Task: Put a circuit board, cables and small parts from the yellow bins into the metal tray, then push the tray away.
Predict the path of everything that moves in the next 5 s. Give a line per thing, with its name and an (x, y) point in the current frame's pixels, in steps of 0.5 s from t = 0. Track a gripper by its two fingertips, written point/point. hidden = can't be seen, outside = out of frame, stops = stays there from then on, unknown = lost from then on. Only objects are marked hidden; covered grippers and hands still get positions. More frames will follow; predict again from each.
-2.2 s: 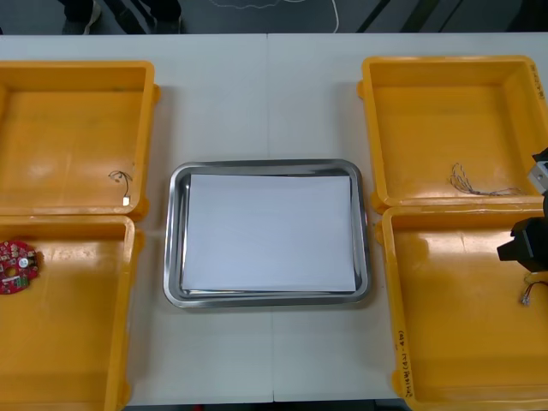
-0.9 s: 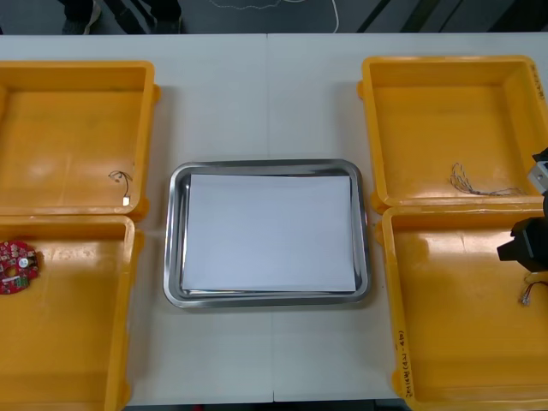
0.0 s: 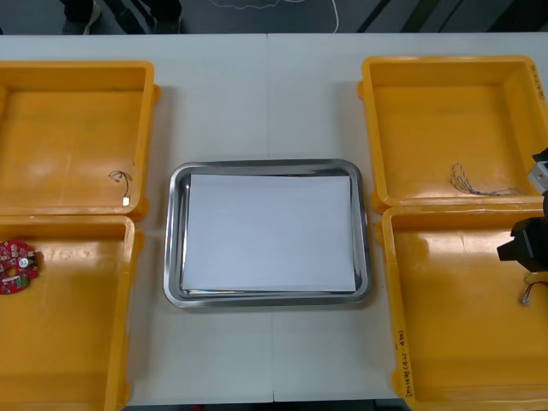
robot's left gripper: outside outside outside outside outside (19, 255)/outside (28, 264)/outside (40, 274)/(11, 281) (38, 279)/(9, 285) (38, 288)/(10, 295) (45, 288)/(17, 295)
robot's right gripper: (494, 256)/(523, 254) (494, 256)/(523, 254) (494, 256)/(523, 254) (496, 264)/(526, 262) (511, 278)/(542, 285) (509, 279)/(538, 289) (517, 285)/(545, 297) (519, 287)/(546, 300) (507, 291)/(533, 303) stops

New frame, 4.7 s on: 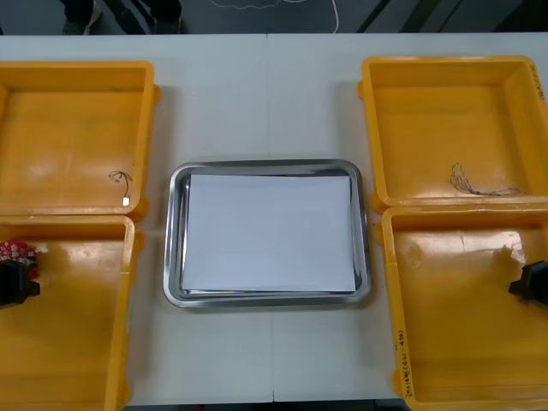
red round circuit board: (13, 267) (13, 267) (13, 267) (14, 264) (16, 263) (13, 267) (5, 276) (0, 266) (24, 235) (86, 222) (146, 214)
red, black and yellow cable harness: (543, 288) hidden (541, 291) (528, 292) (505, 295) (480, 297) stops
robot's left gripper: (42, 288)/(13, 295) (45, 285)/(17, 291) (46, 282)/(19, 286) (43, 281)/(23, 284) (35, 282)/(31, 283) (36, 283)/(32, 283) (10, 309)/(6, 309) outside (17, 258)/(12, 259) (88, 244)/(84, 244) (152, 257)/(148, 256)
robot's right gripper: (505, 291)/(531, 303) (511, 294)/(524, 300) (514, 297)/(514, 297) (503, 303)/(503, 303) (461, 300)/(461, 300) (430, 306)/(431, 306) (423, 297)/(449, 310) (443, 296)/(469, 293) (466, 290)/(489, 276) (464, 286)/(482, 269) (454, 294)/(470, 276)

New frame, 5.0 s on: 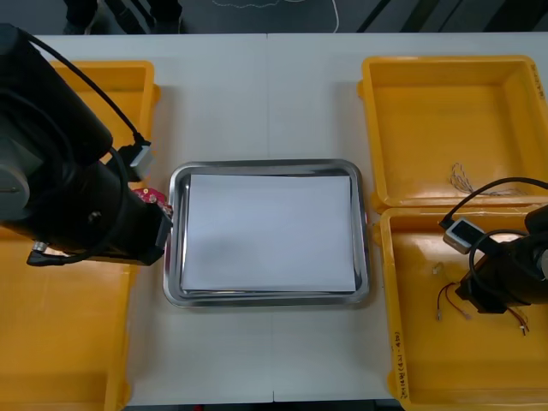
red round circuit board: (146, 214) (184, 219) hidden hidden hidden hidden hidden hidden hidden hidden (215, 259)
red, black and yellow cable harness: (478, 296) (478, 296) (478, 296) (480, 297) (482, 298) (475, 291) (449, 277) (420, 267) (403, 260) (388, 254) (365, 244)
robot's left gripper: (152, 257)/(148, 256) (191, 255)/(187, 255) (220, 269)/(216, 269) (216, 277)/(212, 276) (219, 286)/(216, 286) (223, 285)/(220, 284) (229, 286)/(220, 285) (236, 287)/(209, 283) (241, 260)/(211, 256) (208, 213)/(177, 214) (165, 191)/(132, 195)
robot's right gripper: (454, 294)/(470, 276) (453, 298)/(469, 279) (453, 294)/(467, 278) (461, 286)/(461, 286) (468, 290)/(469, 290) (471, 280)/(471, 279) (447, 267)/(448, 266) (423, 256)/(424, 256) (420, 256)/(421, 256) (405, 247)/(406, 247) (358, 235)/(359, 235)

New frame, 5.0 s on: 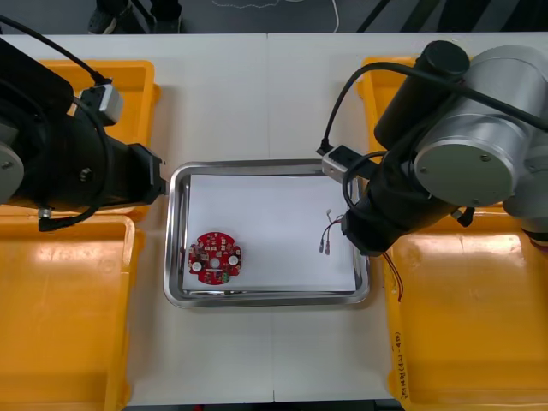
red, black and yellow cable harness: (365, 244) (334, 244) (307, 261) (304, 266) stops
small metal part with short wires: hidden (120, 176) (120, 176) (120, 176) (120, 176) (120, 176) (120, 176) (120, 176) (123, 173) (126, 169) (125, 164)
robot's left gripper: (165, 191)/(132, 195) (121, 166)/(88, 174) (83, 164)/(50, 173) (69, 162)/(37, 172) (70, 149)/(39, 157) (96, 144)/(69, 152) (114, 160)/(88, 163) (124, 170)/(99, 174) (130, 179)/(105, 183) (118, 184)/(116, 184) (116, 180)/(115, 180)
robot's right gripper: (358, 235)/(359, 235) (323, 234)/(323, 234) (295, 250)/(295, 250) (284, 258)/(284, 258) (282, 265)/(285, 253) (279, 267)/(286, 242) (301, 238)/(312, 214) (343, 184)/(358, 163) (402, 157)/(420, 137) (457, 148)/(478, 131) (504, 162)/(524, 144)

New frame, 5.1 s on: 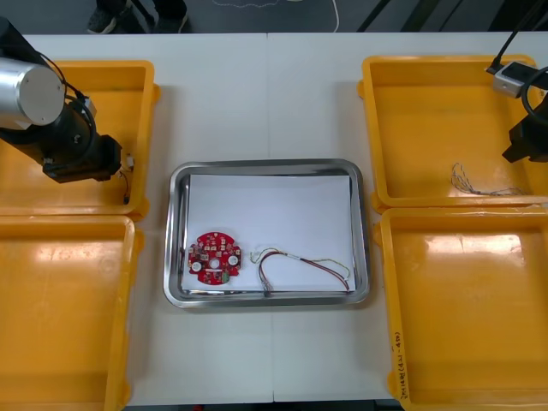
small metal part with short wires: (125, 163) (89, 161) (71, 163) (73, 168) (74, 170) (74, 170) (74, 170) (74, 170) (73, 171) (72, 168) (69, 157)
grey-white wire bundle: (479, 183) (479, 183) (479, 183) (479, 183) (479, 183) (479, 183) (480, 185) (481, 187) (475, 175) (461, 162) (444, 159)
robot's left gripper: (111, 177)/(110, 177) (75, 163)/(73, 163) (58, 162)/(55, 163) (73, 161)/(44, 166) (72, 149)/(43, 153) (76, 154)/(48, 161) (89, 162)/(63, 170) (96, 169)/(71, 179) (92, 169)/(71, 178) (84, 171)/(79, 173) (80, 155)/(75, 157)
robot's right gripper: (503, 160)/(522, 142) (494, 161)/(514, 145) (470, 175)/(488, 161) (459, 179)/(478, 165) (454, 183)/(473, 169) (451, 187)/(468, 172) (448, 187)/(465, 173) (458, 184)/(458, 184) (456, 164)/(457, 164) (434, 140)/(434, 140) (413, 151)/(431, 137)

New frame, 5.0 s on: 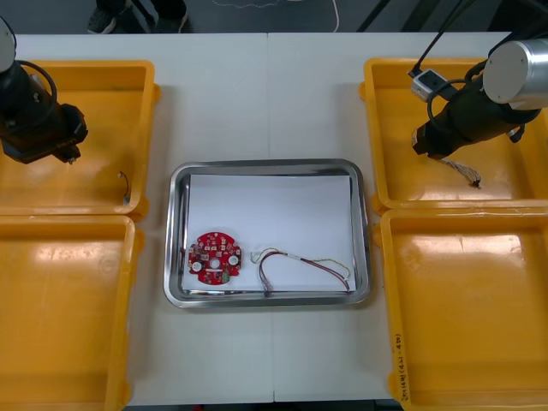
small metal part with short wires: (69, 157) (59, 146) (88, 125) (123, 148) (162, 168) (190, 183) (201, 193) (204, 199) (208, 205) stops
grey-white wire bundle: (444, 159) (444, 159) (444, 159) (444, 159) (446, 160) (448, 161) (452, 159) (455, 156) (459, 152) (440, 153) (414, 160)
robot's left gripper: (80, 155)/(75, 157) (72, 145)/(66, 147) (101, 123)/(95, 125) (137, 152)/(130, 154) (171, 168)/(164, 169) (201, 183)/(195, 185) (210, 194)/(204, 196) (212, 203)/(207, 205) (223, 200)/(197, 208) (217, 187)/(190, 195) (199, 154)/(169, 164)
robot's right gripper: (413, 151)/(431, 137) (425, 157)/(441, 141) (436, 167)/(450, 149) (430, 169)/(442, 151) (433, 165)/(438, 157) (437, 160)/(437, 160) (445, 155)/(446, 155) (455, 145)/(455, 145) (452, 145)/(452, 145) (439, 135)/(439, 135) (406, 154)/(406, 153)

